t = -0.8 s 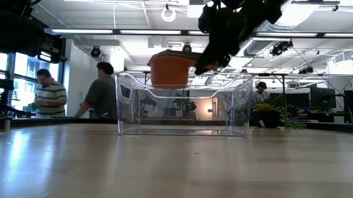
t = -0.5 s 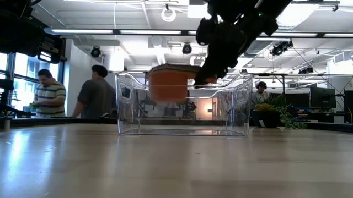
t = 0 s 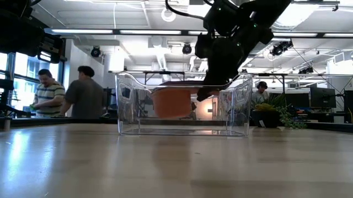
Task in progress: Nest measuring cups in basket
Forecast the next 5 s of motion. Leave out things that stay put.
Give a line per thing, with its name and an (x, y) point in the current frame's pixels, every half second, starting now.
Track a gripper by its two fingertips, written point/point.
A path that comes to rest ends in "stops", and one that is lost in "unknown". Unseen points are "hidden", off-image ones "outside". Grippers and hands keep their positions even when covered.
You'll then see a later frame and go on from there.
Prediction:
stack of nested colorful measuring cups: (178, 98) (173, 98) (173, 97) (171, 94) (172, 107) (173, 110) stops
robot's right gripper: (197, 97)/(198, 100) (193, 97)/(193, 100) (193, 94)/(194, 97) (191, 93)/(192, 96) (193, 105)/(194, 106) (196, 110)/(197, 111) (196, 110)/(197, 112) (196, 110)/(197, 112) (195, 109)/(198, 113) (194, 59)/(194, 67) (244, 21)/(236, 33)

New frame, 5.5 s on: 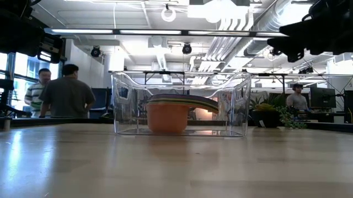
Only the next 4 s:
robot's right gripper: (278, 30)/(266, 42) (278, 53)/(270, 59) (274, 55)/(268, 60) stops

